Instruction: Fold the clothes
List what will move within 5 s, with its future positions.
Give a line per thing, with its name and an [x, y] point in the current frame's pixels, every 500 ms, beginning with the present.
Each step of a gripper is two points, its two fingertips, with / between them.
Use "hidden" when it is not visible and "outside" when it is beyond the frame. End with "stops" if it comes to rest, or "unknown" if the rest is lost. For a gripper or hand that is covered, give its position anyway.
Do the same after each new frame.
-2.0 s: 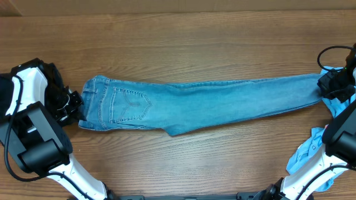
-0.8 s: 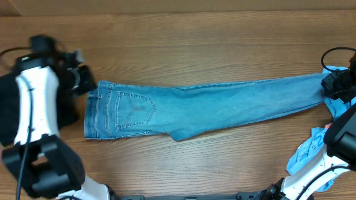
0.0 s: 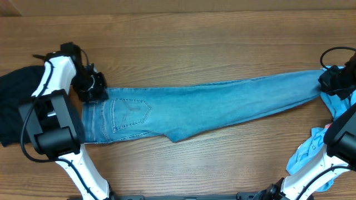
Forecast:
blue jeans: [192, 108] [179, 110] [166, 112] [162, 113] [161, 112] [161, 112] [161, 113] [159, 116] [163, 115] [185, 108] [194, 106]
robot's left gripper: [107, 97]/[107, 97] [94, 82]/[99, 79] [93, 84]/[101, 80] [93, 84]/[101, 80] [93, 84]/[101, 80] [93, 86]/[102, 81] [93, 86]/[102, 81] [90, 89]/[104, 81] [89, 108]/[108, 98] [88, 114]/[110, 103] [109, 115]/[129, 105]
robot's right gripper: [323, 90]/[323, 90] [286, 68]/[286, 68] [202, 93]/[202, 93] [186, 98]/[186, 98] [183, 118]/[184, 118] [204, 81]/[213, 80] [231, 115]/[238, 117] [237, 95]/[246, 97] [225, 108]/[234, 110] [240, 89]/[252, 94] [255, 88]/[266, 95]

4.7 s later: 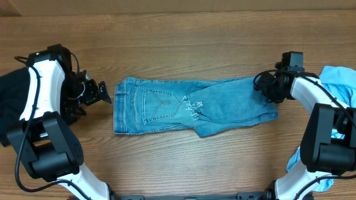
blue jeans: [194, 106] [194, 106] [194, 106] [177, 104] [148, 101] [143, 98] [153, 94] [164, 90] [166, 87] [165, 84] [174, 90]
robot's left gripper: [87, 114]/[111, 102] [116, 115]/[135, 105] [117, 114]/[135, 106] [128, 112]/[128, 112] [91, 100]/[91, 100] [59, 79]/[59, 79] [130, 70]/[131, 70] [142, 68]/[142, 68] [142, 69]/[142, 69] [142, 57]/[142, 57] [177, 73]/[177, 73]
robot's right gripper: [256, 88]/[266, 95] [255, 88]/[266, 95] [255, 90]/[267, 97] [255, 91]/[268, 98] [264, 80]/[281, 88] [265, 83]/[282, 91] [265, 85]/[282, 93] [234, 93]/[245, 96] [208, 103]/[217, 103] stops

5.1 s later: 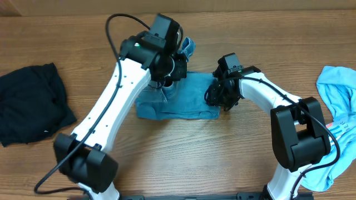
blue jeans: [175, 91] [177, 92] [179, 93] [179, 92] [180, 91] [188, 92] [189, 92] [190, 92] [204, 85] [201, 92] [180, 110]
robot's left gripper: [179, 74]/[180, 74] [190, 78]/[192, 78] [209, 80]/[228, 80] [152, 66]/[170, 60] [128, 73]/[149, 67] [127, 75]/[148, 69] [124, 77]/[146, 71] [124, 77]/[146, 71] [123, 78]/[146, 73] [122, 78]/[146, 73] [116, 76]/[142, 71]
robot's right gripper: [208, 103]/[216, 104] [210, 102]/[219, 103] [231, 78]/[243, 80] [211, 84]/[223, 87] [203, 101]/[203, 101] [223, 101]/[227, 101] [227, 82]/[234, 83] [192, 97]/[197, 99] [206, 89]/[215, 91] [197, 98]/[207, 92] [174, 118]/[183, 108]

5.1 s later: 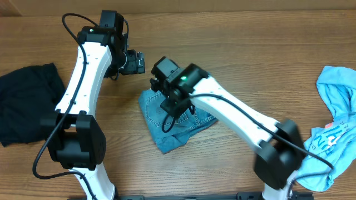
blue jeans: [176, 114] [180, 113] [183, 116] [161, 95] [145, 89] [124, 87] [103, 86] [77, 86] [43, 89] [30, 95] [23, 99]
robot's left gripper: [116, 74]/[142, 70] [151, 77]/[166, 90] [164, 107]/[165, 107] [134, 91]/[135, 91] [123, 84]/[138, 75] [144, 83]/[145, 83] [125, 83]/[127, 83] [59, 73]/[61, 73] [8, 82]/[10, 81] [8, 95]/[9, 94] outside/[15, 88]
robot's right gripper: [172, 112]/[182, 102] [185, 99]/[198, 92] [199, 91]/[213, 86] [201, 91]/[215, 87] [200, 91]/[215, 86] [199, 90]/[214, 86] [209, 85]/[224, 82] stops

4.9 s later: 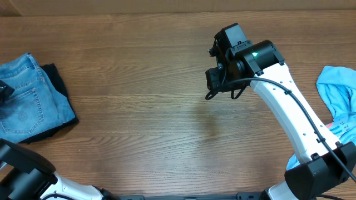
robot's left gripper: outside/[12, 90] outside/[8, 69] [82, 67]/[114, 65] [81, 106]/[114, 107] [91, 125]/[121, 125] [95, 128]/[124, 127] [97, 131]/[125, 129] [97, 131]/[125, 129] [97, 131]/[125, 129] [98, 117]/[126, 118] [93, 114]/[124, 116]
robot's right gripper: [210, 87]/[225, 84] [234, 69]/[256, 71] [247, 58]/[274, 63] [260, 94]/[289, 98] [256, 108]/[284, 113] [262, 112]/[293, 112] [255, 112]/[283, 108] [253, 113]/[281, 111] stops

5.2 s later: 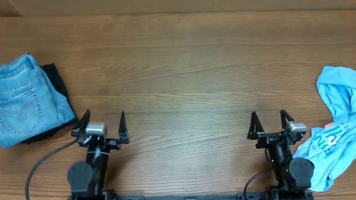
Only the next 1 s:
robot's left gripper: [90, 109]/[122, 112] [96, 116]/[126, 118] [96, 116]/[126, 118]

